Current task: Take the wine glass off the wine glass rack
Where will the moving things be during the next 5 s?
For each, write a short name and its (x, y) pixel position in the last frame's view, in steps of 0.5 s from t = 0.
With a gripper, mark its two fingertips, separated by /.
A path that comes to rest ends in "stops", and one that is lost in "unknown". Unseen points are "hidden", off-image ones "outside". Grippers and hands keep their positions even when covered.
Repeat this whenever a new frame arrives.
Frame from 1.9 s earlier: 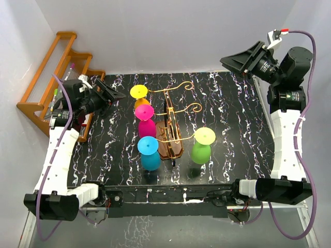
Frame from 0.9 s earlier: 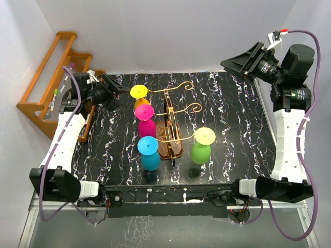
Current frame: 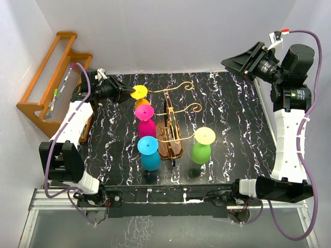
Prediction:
orange wine glass: (141, 100) (141, 101) (138, 101) (139, 100) (146, 105) (129, 111) (122, 80) (141, 66) (146, 74) (148, 78) (174, 78)
robot's left gripper: (133, 94)/(134, 90) (134, 92)/(134, 92) (133, 91)/(133, 90) (136, 83)/(137, 83) (144, 92)/(144, 92) (129, 97)/(129, 97) (122, 69)/(122, 69) (134, 59)/(134, 59) (139, 68)/(139, 68) (138, 73)/(138, 73) (125, 79)/(129, 73)
robot's right gripper: (223, 61)/(226, 66) (223, 61)/(226, 66) (223, 63)/(225, 68) (223, 63)/(226, 68) (223, 63)/(226, 68) (209, 65)/(211, 69) (170, 75)/(172, 75) (155, 82)/(156, 82) (153, 80)/(154, 79) (145, 81)/(146, 81) (168, 101)/(169, 100)

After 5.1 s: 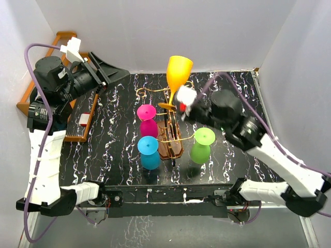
orange wine glass: (177, 78) (161, 83) (157, 92) (149, 93) (144, 95) (141, 71) (122, 53) (115, 90) (108, 113) (102, 104) (104, 103)
robot's left gripper: (124, 77)/(129, 72) (131, 78)/(135, 70) (130, 86)/(133, 78) (131, 95)/(135, 88) (131, 99)/(131, 98) (124, 72)/(124, 72) (109, 57)/(110, 57) (103, 94)/(104, 94) (94, 113)/(94, 113) (92, 104)/(93, 104) (92, 102)/(97, 99)
robot's right gripper: (172, 105)/(172, 104) (174, 103)/(174, 102) (176, 106)/(176, 105) (168, 108)/(167, 107) (167, 105)/(165, 103) (179, 102)/(178, 95) (195, 66)/(203, 62) (220, 77)/(225, 78) (219, 88)/(223, 89) (220, 89)/(224, 89) (222, 89)/(225, 89)

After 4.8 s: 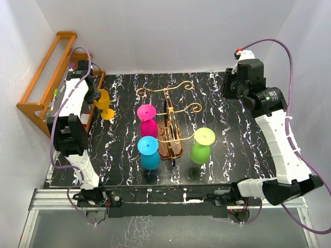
pink wine glass: (147, 122) (147, 122) (147, 122) (147, 122) (147, 122) (147, 122) (146, 122) (142, 122) (139, 122) stops
robot's left gripper: (93, 103)/(96, 102) (94, 100)/(100, 95) (121, 108)/(126, 102) (135, 107)/(140, 103) (137, 111)/(143, 106) (141, 111)/(146, 108) (144, 113)/(146, 112) (140, 112)/(141, 111) (139, 110)/(140, 109) (140, 108)/(141, 108) (137, 111)/(139, 109)

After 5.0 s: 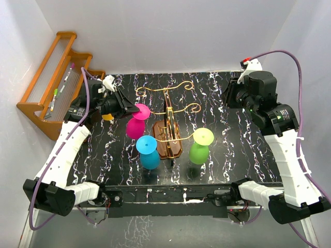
pink wine glass: (138, 121) (137, 120) (139, 118) (144, 119) (140, 127) (117, 118) (128, 93) (149, 74) (150, 77) (149, 81) (149, 83)
robot's left gripper: (137, 111)/(139, 109) (138, 111)/(138, 111) (137, 108)/(137, 107) (142, 107)/(142, 106) (140, 121)/(141, 120) (117, 118)/(117, 118) (128, 79)/(128, 79) (139, 67)/(140, 67) (140, 74)/(140, 74) (139, 78)/(139, 78) (140, 80)/(140, 80)
robot's right gripper: (222, 95)/(226, 95) (222, 96)/(226, 96) (221, 96)/(225, 96) (222, 96)/(226, 96) (217, 95)/(221, 95) (209, 94)/(213, 94) (184, 89)/(186, 87) (175, 89)/(174, 86) (158, 87)/(158, 85) (154, 92)/(155, 89) (160, 100)/(161, 97)

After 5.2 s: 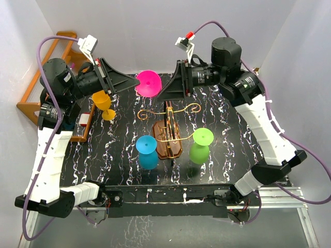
pink wine glass: (149, 84) (148, 85) (147, 88) (159, 78) (182, 73) (161, 92) (153, 104) (148, 107) (144, 92) (128, 75) (113, 76)
robot's left gripper: (139, 80)/(140, 80) (139, 82)/(139, 82) (139, 84)/(139, 84) (129, 88)/(131, 85) (133, 88)/(135, 83) (132, 91)/(135, 86) (132, 102)/(135, 95) (134, 109)/(136, 108) (129, 96)/(130, 96) (112, 55)/(112, 54) (104, 71)/(105, 71)
robot's right gripper: (157, 98)/(158, 95) (153, 93)/(155, 91) (149, 92)/(150, 90) (157, 95)/(158, 95) (180, 102)/(181, 100) (177, 109)/(176, 108) (172, 118)/(171, 117) (168, 119)/(167, 118) (171, 117)/(167, 110) (184, 108)/(188, 97) (203, 105)/(214, 99)

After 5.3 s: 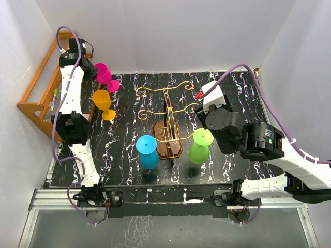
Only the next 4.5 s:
pink wine glass: (105, 76) (106, 81) (106, 86) stops
robot's left gripper: (95, 79)/(95, 78) (95, 84)/(95, 84) (94, 87)/(97, 85) (93, 85)/(96, 83) (106, 75)/(109, 72) (110, 100)/(113, 98) (117, 104)/(119, 102) (122, 98)/(124, 95) stops
robot's right gripper: (205, 108)/(216, 103) (203, 110)/(214, 104) (202, 110)/(213, 105) (198, 111)/(209, 106) (162, 113)/(172, 106) (202, 86)/(208, 90) (211, 119)/(216, 123) (204, 148)/(208, 152) (202, 142)/(205, 147) (203, 138)/(204, 141)

